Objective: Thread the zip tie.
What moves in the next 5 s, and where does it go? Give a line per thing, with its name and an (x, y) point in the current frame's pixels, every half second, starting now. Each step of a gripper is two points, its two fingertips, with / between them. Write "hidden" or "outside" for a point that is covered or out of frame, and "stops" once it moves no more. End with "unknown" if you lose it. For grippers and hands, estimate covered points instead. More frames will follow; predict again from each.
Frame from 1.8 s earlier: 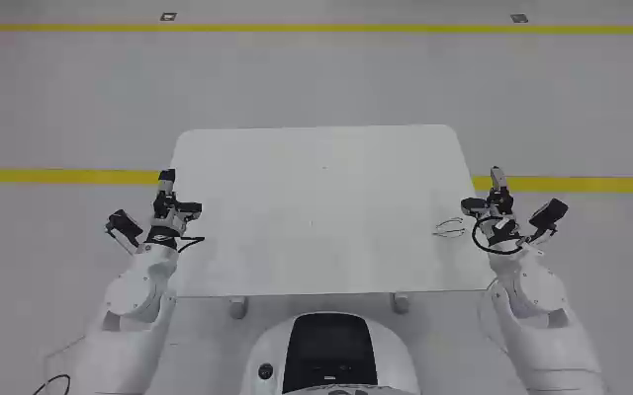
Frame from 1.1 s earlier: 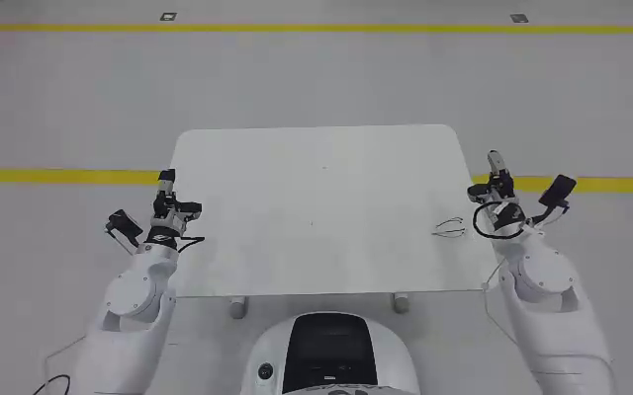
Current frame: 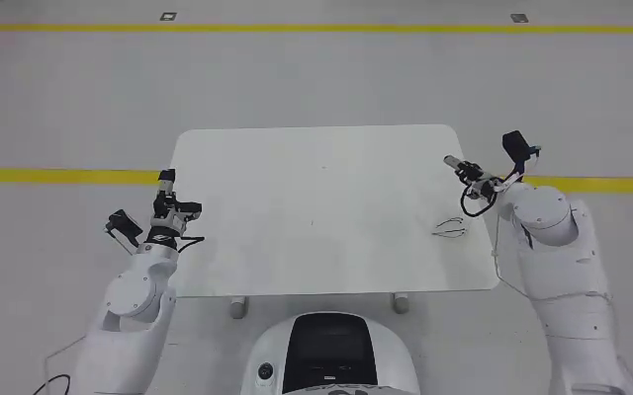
robot's right gripper: (444, 156)/(471, 187) (437, 166)/(466, 197) (437, 182)/(482, 205) (431, 190)/(476, 213) (433, 186)/(473, 215) (432, 189)/(472, 221) (436, 191)/(477, 224) (436, 192)/(474, 227) (432, 197)/(473, 230) (432, 202)/(476, 229) (446, 206)/(470, 221)

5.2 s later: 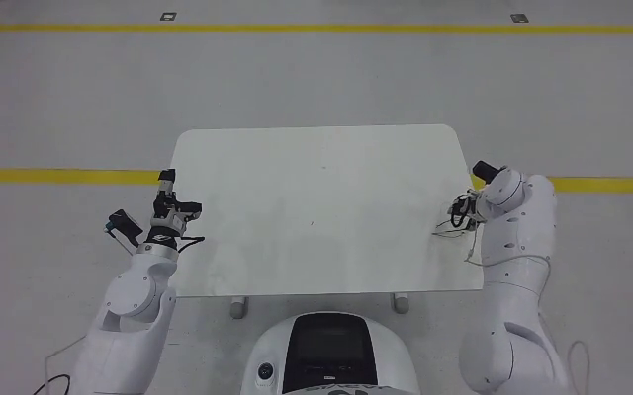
robot's right gripper: (446, 209)/(469, 222) (443, 217)/(463, 228) (446, 219)/(462, 228) (445, 216)/(459, 225) (443, 216)/(453, 223) (442, 215)/(453, 223) (443, 217)/(452, 222) (446, 214)/(454, 219) (445, 215)/(452, 219) (448, 217)/(448, 217) (453, 215)/(453, 215)

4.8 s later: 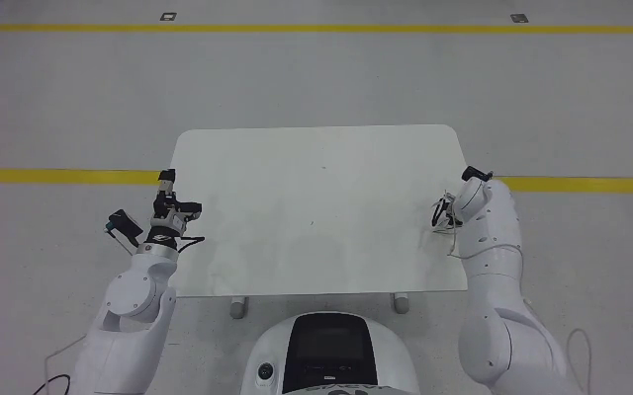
black zip tie: (450, 221) (453, 216) (455, 210) (448, 209) (422, 205) (412, 210) (406, 216) (405, 222) (394, 215) (387, 211) (386, 208)
robot's right gripper: (451, 215)/(451, 216) (454, 216)/(454, 216) (455, 210)/(456, 210) (452, 205)/(452, 205) (422, 200)/(422, 200) (401, 207)/(402, 207) (398, 214)/(399, 214) (403, 218)/(403, 218) (390, 212)/(390, 212) (385, 207)/(385, 207) (383, 203)/(383, 203)

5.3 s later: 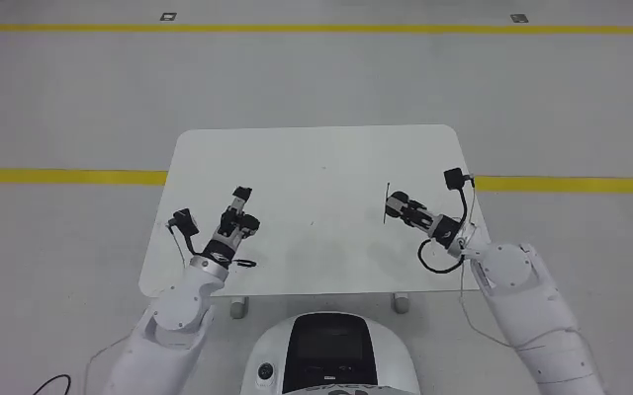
black zip tie: (386, 202) (391, 199) (393, 192) (387, 194) (381, 197) (376, 199) (371, 202) (368, 206) stops
robot's left gripper: (249, 218)/(245, 189) (266, 224)/(265, 194) (316, 231)/(326, 209) (358, 253)/(375, 235) (361, 245)/(377, 226) (358, 238)/(372, 219) (355, 234)/(366, 214) (358, 230)/(366, 214) (361, 226)/(367, 215) (360, 221)/(363, 217) (362, 221)/(363, 219)
robot's right gripper: (385, 199)/(385, 199) (390, 195)/(390, 195) (394, 187)/(394, 187) (388, 187)/(388, 188) (382, 192)/(382, 192) (373, 195)/(373, 195) (372, 198)/(372, 198) (369, 201)/(369, 202) stops

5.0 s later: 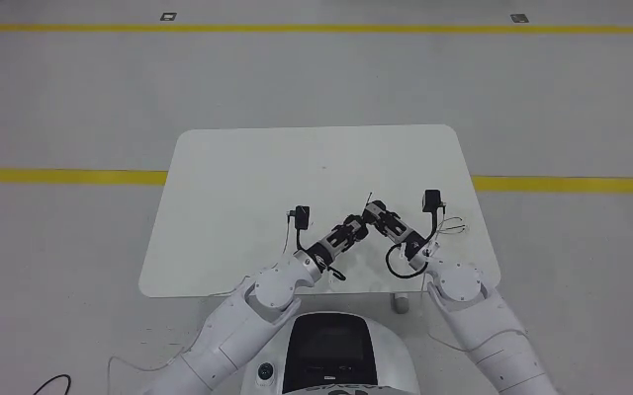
black zip tie: (364, 208) (362, 211) (361, 213) (362, 228) (362, 244) (363, 256) stops
robot's left gripper: (362, 221)/(363, 219) (361, 219)/(361, 219) (357, 226)/(357, 226) (350, 231)/(350, 231) (337, 245)/(338, 245) (350, 265)/(351, 265) stops
robot's right gripper: (365, 203)/(365, 203) (366, 204)/(366, 204) (377, 196)/(378, 212) (397, 198)/(385, 221) (394, 220)/(381, 244) (391, 220)/(373, 249) (390, 223)/(373, 252) (391, 226)/(374, 255) (377, 234)/(373, 240) (376, 237)/(373, 242) (377, 240)/(376, 242)

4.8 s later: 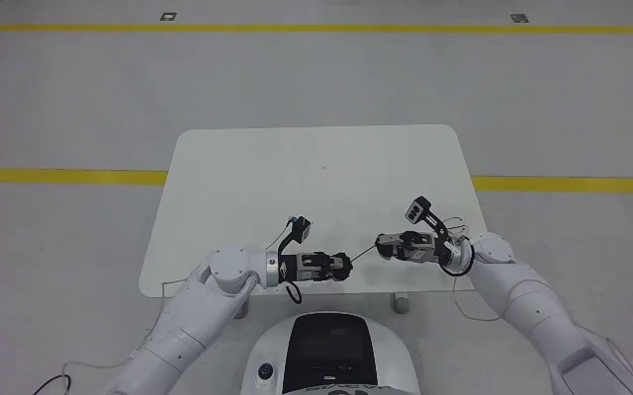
black zip tie: (363, 253) (365, 252) (366, 253) (370, 243) (372, 236) (376, 233) (377, 232) (375, 232) stops
robot's left gripper: (350, 264)/(350, 264) (350, 264)/(350, 264) (350, 264)/(350, 264) (343, 273)/(353, 255) (338, 276)/(350, 251) (360, 272)/(373, 243) (364, 265)/(376, 234) (368, 258)/(377, 224) (373, 259)/(381, 225) (376, 258)/(383, 228) (380, 255)/(385, 232)
robot's right gripper: (377, 238)/(375, 242) (378, 243)/(377, 244) (378, 244)/(378, 244) (382, 238)/(382, 239) (389, 226)/(388, 227) (393, 224)/(392, 225) (391, 223)/(391, 223) (392, 223)/(391, 223) (387, 224)/(386, 225) stops

